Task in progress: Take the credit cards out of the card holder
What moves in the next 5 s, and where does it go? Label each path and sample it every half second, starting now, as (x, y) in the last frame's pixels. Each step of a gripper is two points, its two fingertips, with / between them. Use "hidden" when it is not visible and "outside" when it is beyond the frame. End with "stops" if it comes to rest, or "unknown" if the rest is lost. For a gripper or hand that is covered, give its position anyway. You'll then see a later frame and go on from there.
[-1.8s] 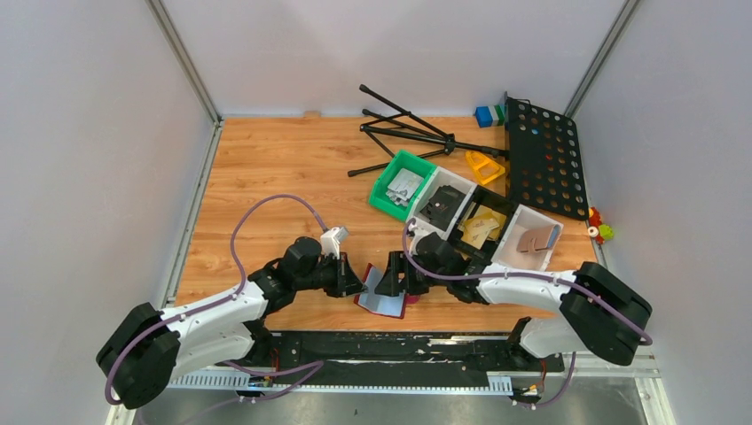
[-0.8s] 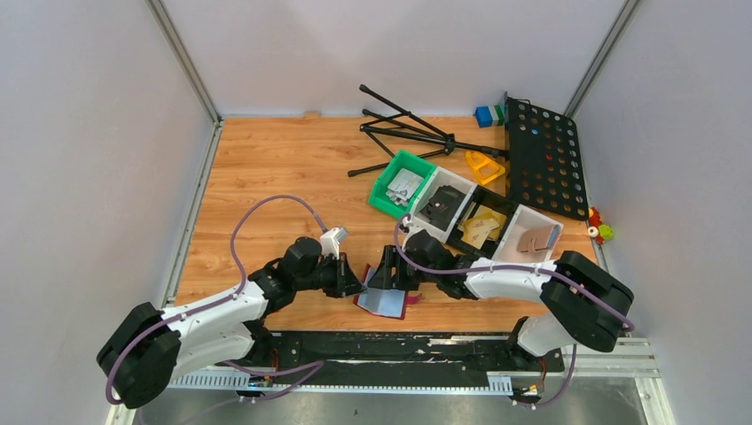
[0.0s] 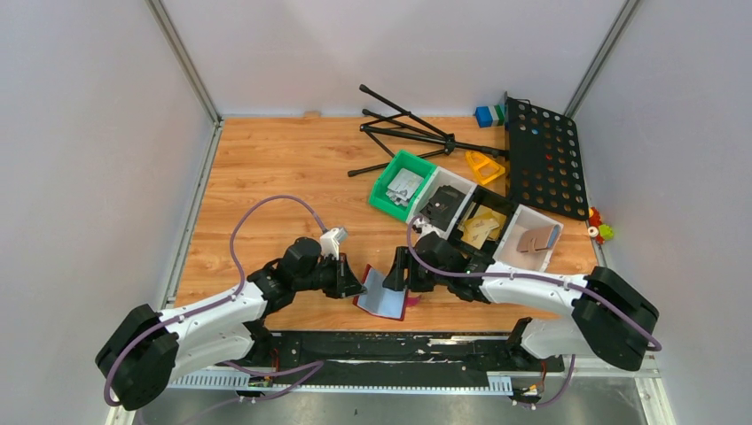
red card holder: (381, 292) (381, 293) (381, 294) (381, 294) (380, 295) (383, 291) (388, 277) (393, 272) (395, 270) (386, 264) (372, 259)
black credit card: hidden hidden (376, 292) (375, 293) (372, 293) (377, 287) (383, 276) (386, 270) (387, 267) (405, 256) (432, 239)
robot's left gripper: (366, 290)/(366, 290) (366, 291)/(366, 291) (365, 291)/(365, 291) (365, 291)/(367, 291) (363, 294)/(369, 295) (372, 290)/(372, 290) (378, 277)/(378, 277) (381, 273)/(381, 273) (381, 270)/(381, 270) (377, 266)/(377, 266) (362, 263)/(362, 263)
robot's right gripper: (384, 284)/(401, 285) (370, 285)/(387, 283) (387, 286)/(401, 285) (404, 283)/(419, 280) (395, 285)/(402, 284) (397, 297)/(400, 297) (390, 285)/(397, 284) (392, 278)/(396, 278) (391, 272)/(391, 272) (401, 270)/(401, 270) (431, 251)/(431, 251)

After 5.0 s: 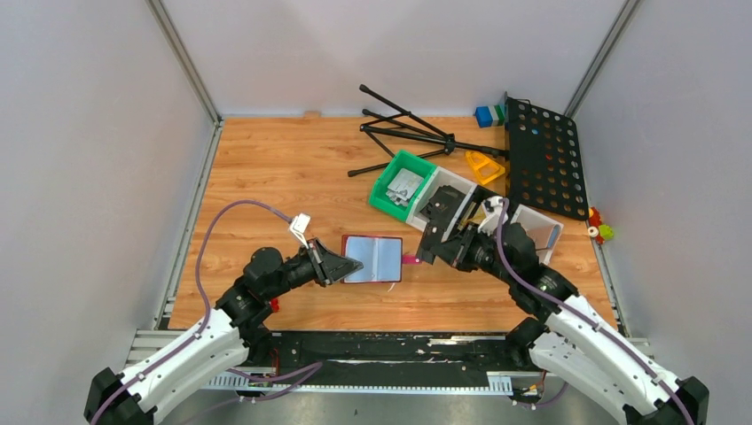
red card holder: (372, 258) (369, 269) (366, 276) (366, 282) (370, 286) (373, 287) (376, 289) stops
black credit card: (431, 241) (442, 219) (446, 208) stops
robot's left gripper: (361, 263)/(361, 263) (358, 275)/(358, 275) (357, 278)/(357, 278) (355, 283)/(355, 283) (357, 287)/(357, 287) (358, 285)/(361, 285) (358, 285)/(361, 285) (365, 287)/(365, 287) stops
robot's right gripper: (432, 249)/(433, 249) (452, 219)/(453, 220) (446, 199)/(450, 201) (443, 194)/(456, 198) (420, 241)/(433, 241) (383, 284)/(394, 282) (378, 292)/(388, 291) (372, 292)/(380, 291) (378, 292)/(383, 292) (370, 297)/(387, 295) (363, 285)/(380, 291)

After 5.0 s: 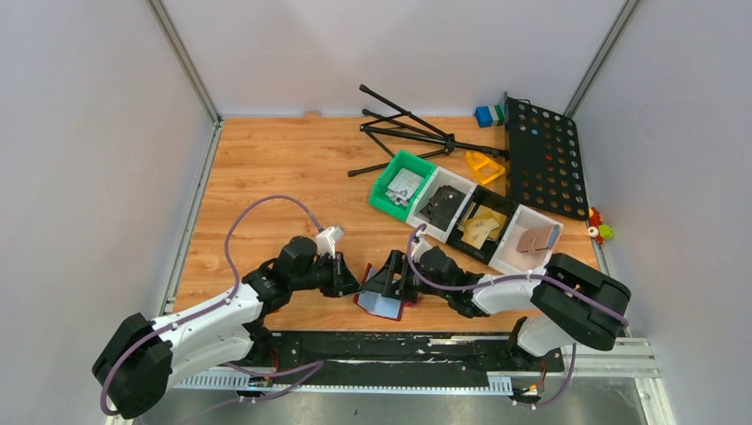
robot's left gripper: (364, 289)/(364, 289) (364, 290)/(365, 290) (364, 291)/(366, 291) (355, 293)/(363, 294) (354, 303)/(364, 305) (367, 299)/(372, 300) (373, 297)/(377, 298) (358, 291)/(361, 292) (357, 294)/(363, 295) (341, 288)/(349, 289) (321, 270)/(333, 270)
robot's right gripper: (363, 285)/(380, 292) (363, 280)/(375, 287) (373, 285)/(382, 291) (388, 276)/(408, 280) (422, 294)/(445, 296) (426, 303)/(427, 303) (395, 291)/(396, 291) (386, 297)/(389, 297) (375, 285)/(394, 283) (393, 299)/(394, 299) (375, 268)/(377, 268)

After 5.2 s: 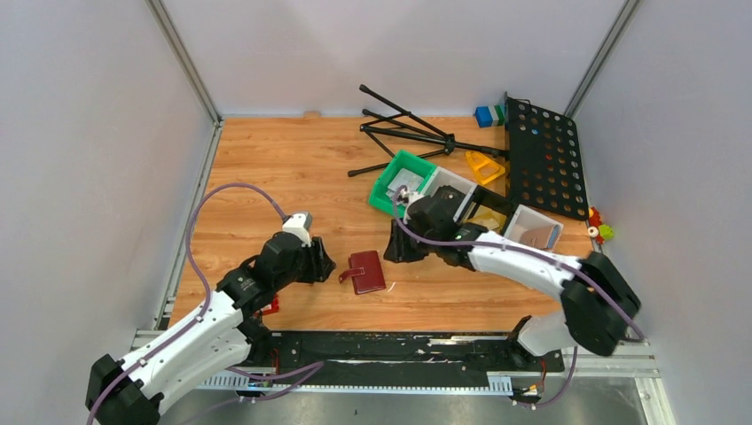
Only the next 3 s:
robot's left gripper: (320, 263)/(334, 264) (301, 240)/(331, 243) (261, 212)/(295, 209) (250, 220)/(281, 216) (253, 212)/(282, 211) stops
robot's right gripper: (386, 255)/(394, 253) (461, 216)/(497, 222) (512, 198)/(549, 212) (501, 209)/(536, 215) (494, 208)/(529, 211) stops

